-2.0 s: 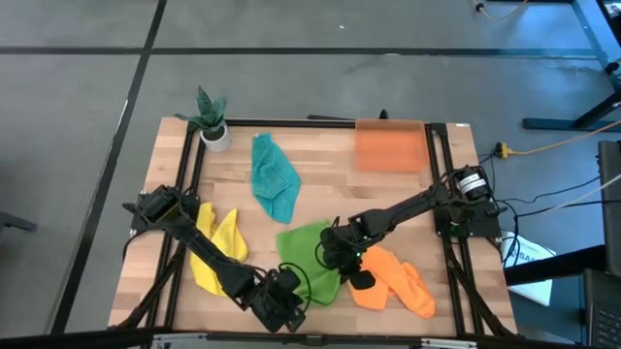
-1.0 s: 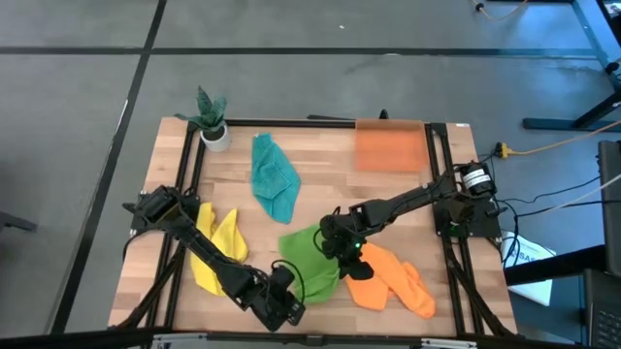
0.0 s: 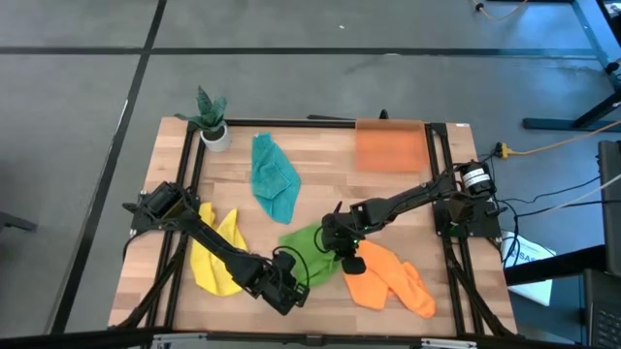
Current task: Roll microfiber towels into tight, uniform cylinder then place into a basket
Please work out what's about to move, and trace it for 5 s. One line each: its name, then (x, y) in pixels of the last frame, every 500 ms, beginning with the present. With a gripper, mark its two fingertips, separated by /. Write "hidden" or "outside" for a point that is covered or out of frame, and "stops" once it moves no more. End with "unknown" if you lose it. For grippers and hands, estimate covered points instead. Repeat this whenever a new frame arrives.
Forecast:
robot's left gripper: (294, 285)/(294, 285) (297, 280)/(297, 280) (297, 277)/(299, 279) (292, 276)/(296, 278) (286, 267)/(290, 270) (302, 291)/(303, 296) (305, 289)/(306, 294) (307, 285)/(307, 291) (306, 286)/(306, 291) (301, 280)/(302, 285) (298, 280)/(299, 280)
robot's right gripper: (336, 261)/(335, 261) (335, 261)/(335, 260) (335, 262)/(334, 256) (329, 250)/(329, 242) (325, 247)/(324, 240) (351, 267)/(346, 261) (349, 271)/(344, 265) (344, 270)/(338, 265) (340, 267)/(335, 261) stops

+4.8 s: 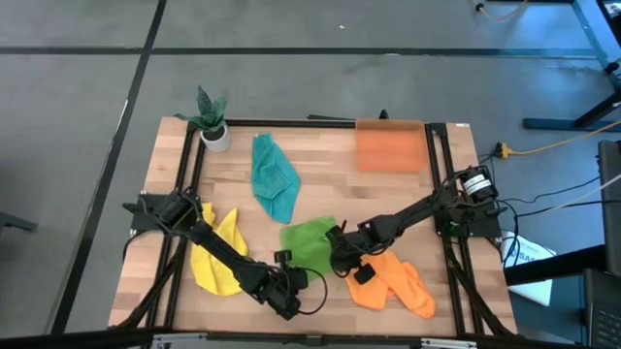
robot's left gripper: (299, 278)/(299, 280) (296, 285)/(296, 285) (300, 280)/(300, 280) (301, 273)/(301, 273) (294, 270)/(294, 270) (295, 265)/(295, 265) (294, 276)/(294, 276) (294, 276)/(294, 276) (293, 276)/(295, 279) (293, 277)/(296, 282) (289, 269)/(291, 274)

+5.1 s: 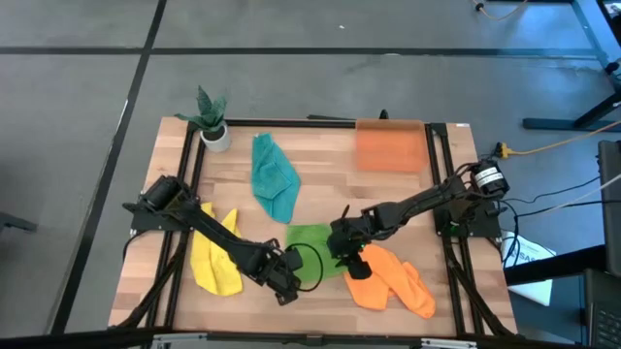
robot's left gripper: (289, 270)/(291, 275) (292, 272)/(293, 276) (293, 276)/(295, 280) (299, 277)/(299, 284) (295, 280)/(295, 287) (293, 280)/(292, 287) stops
robot's right gripper: (337, 268)/(333, 260) (336, 271)/(333, 263) (339, 277)/(335, 269) (339, 274)/(335, 266) (343, 270)/(339, 262) (345, 273)/(340, 266) (347, 273)/(342, 265) (344, 270)/(343, 269) stops

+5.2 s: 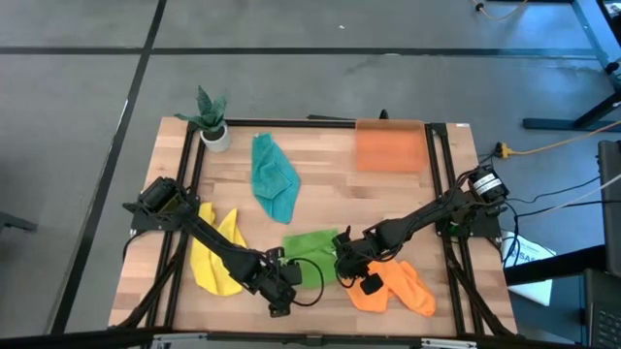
green microfiber towel: (310, 259) (310, 259) (311, 259) (312, 258) (312, 256) (309, 251) (308, 242) (309, 236) stops
robot's left gripper: (292, 284)/(292, 284) (292, 284)/(292, 284) (294, 280)/(294, 280) (293, 282)/(293, 282) (290, 281)/(290, 281) (287, 273)/(287, 273) (282, 257)/(282, 257) (282, 247)/(282, 247) (283, 244)/(283, 244) stops
robot's right gripper: (345, 276)/(343, 273) (345, 277)/(342, 272) (346, 284)/(341, 276) (342, 280)/(339, 275) (341, 277)/(341, 276) (334, 265)/(334, 265) (328, 247)/(328, 247) (333, 237)/(333, 237) stops

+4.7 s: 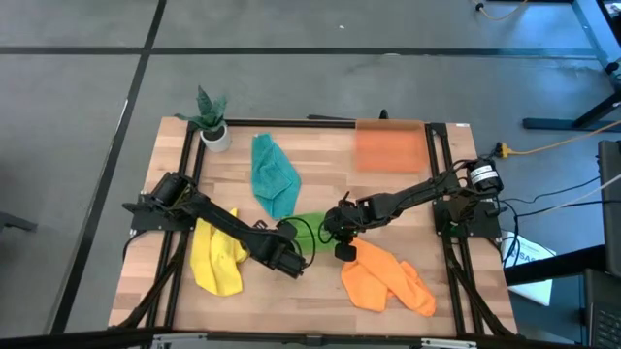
robot's left gripper: (280, 242)/(285, 246) (280, 242)/(285, 246) (274, 237)/(279, 241) (300, 249)/(302, 255) (299, 245)/(301, 251) (300, 243)/(302, 249) (300, 243)/(301, 248) (301, 241)/(302, 247) (301, 242)/(303, 248) (297, 254)/(298, 261) (289, 247)/(290, 253)
robot's right gripper: (333, 238)/(333, 236) (332, 240)/(333, 234) (333, 241)/(334, 231) (332, 239)/(333, 229) (331, 239)/(333, 229) (331, 241)/(332, 231) (337, 253)/(332, 243) (337, 252)/(333, 242) (336, 248)/(333, 241) stops

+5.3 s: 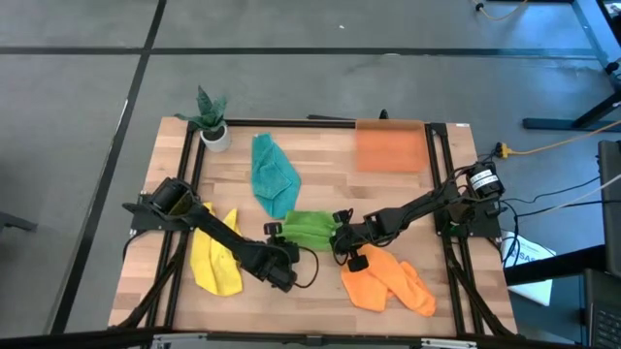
robot's right gripper: (334, 247)/(334, 246) (334, 248)/(334, 247) (335, 252)/(335, 251) (336, 254)/(336, 254) (335, 245)/(336, 245) (335, 245)/(335, 244) (341, 245)/(342, 245) (342, 239)/(342, 238) (342, 240)/(342, 239) (341, 241)/(342, 240) (339, 238)/(342, 235)

